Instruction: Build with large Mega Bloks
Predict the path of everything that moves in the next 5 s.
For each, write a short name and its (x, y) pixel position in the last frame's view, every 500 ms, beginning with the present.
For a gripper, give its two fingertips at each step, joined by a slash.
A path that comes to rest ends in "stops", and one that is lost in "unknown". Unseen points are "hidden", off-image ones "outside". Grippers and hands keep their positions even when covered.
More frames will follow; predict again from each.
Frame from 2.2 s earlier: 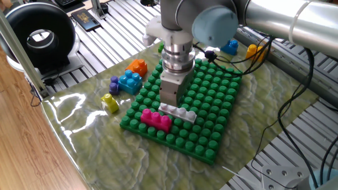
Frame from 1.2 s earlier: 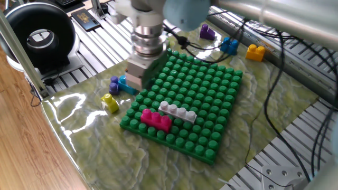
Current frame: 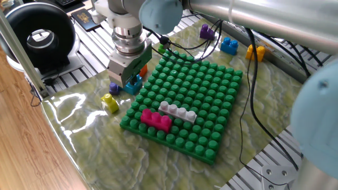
gripper: (133, 83)/(134, 82) (129, 85)/(138, 74) (123, 84)/(134, 72) (119, 82)/(133, 66) (119, 82)/(132, 66) (118, 84)/(131, 68) (119, 87)/(132, 71) (121, 88)/(133, 72) (121, 87)/(131, 75) stops

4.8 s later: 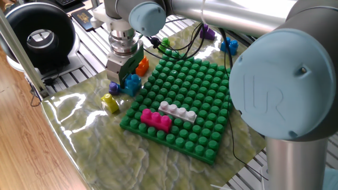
light blue square block: (130, 84) (130, 84) (130, 84) (131, 83) (132, 75) (134, 66) (142, 64) (152, 69) (161, 74) (169, 78) (175, 82)
gripper: (122, 86)/(133, 75) (122, 86)/(132, 75) (124, 84)/(131, 77) (128, 81)/(129, 80) (126, 75)/(127, 74) (130, 65)/(131, 64) (139, 60)/(140, 59) (148, 66)/(149, 65) (162, 70)/(163, 69) (170, 76)/(171, 75) (172, 80)/(173, 78)

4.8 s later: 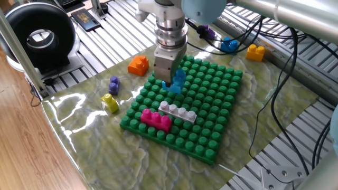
light blue square block: (174, 81) (177, 83) (176, 84) (177, 86) (179, 88) (178, 89) (178, 90) (180, 91) (183, 93) stops
gripper: (171, 79)/(172, 77) (175, 81)/(176, 79) (171, 82)/(172, 80) (174, 84)/(175, 82) (176, 86)/(177, 85) (177, 87)/(178, 86) (175, 88)/(176, 86) (177, 87)/(177, 86) (181, 90)/(182, 88) stops

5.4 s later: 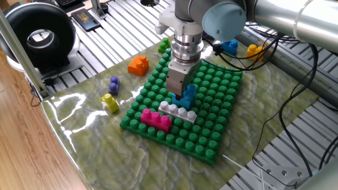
gripper: (181, 92)/(182, 91) (182, 93)/(183, 92) (181, 94)/(182, 93) (180, 94)/(181, 93) (180, 95)/(181, 93) (180, 95)/(181, 93) (180, 95)/(181, 94) (181, 96)/(182, 94) (182, 96)/(182, 95) (179, 98)/(182, 93) (177, 102)/(184, 90)

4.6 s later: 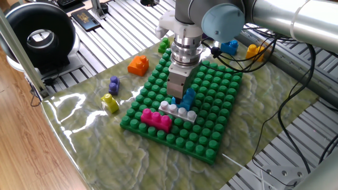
gripper: (179, 98)/(182, 94) (177, 103)/(184, 90) (177, 103)/(185, 86) (180, 101)/(188, 84) (180, 89)/(185, 74) (174, 78)/(171, 61) (175, 79)/(170, 63) (176, 78)/(172, 61) (177, 78)/(173, 62) (182, 84)/(177, 69) (181, 86)/(178, 75)

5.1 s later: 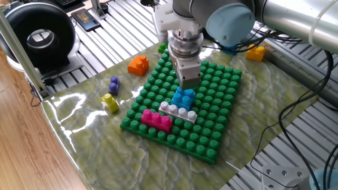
gripper: (181, 87)/(178, 76) (182, 91)/(179, 81) (184, 93)/(180, 82) (184, 88)/(180, 78) (184, 85)/(180, 74) (189, 89)/(184, 79) (188, 93)/(184, 82) (186, 94)/(182, 83) (185, 93)/(181, 83) (184, 95)/(180, 85) (185, 96)/(181, 85)

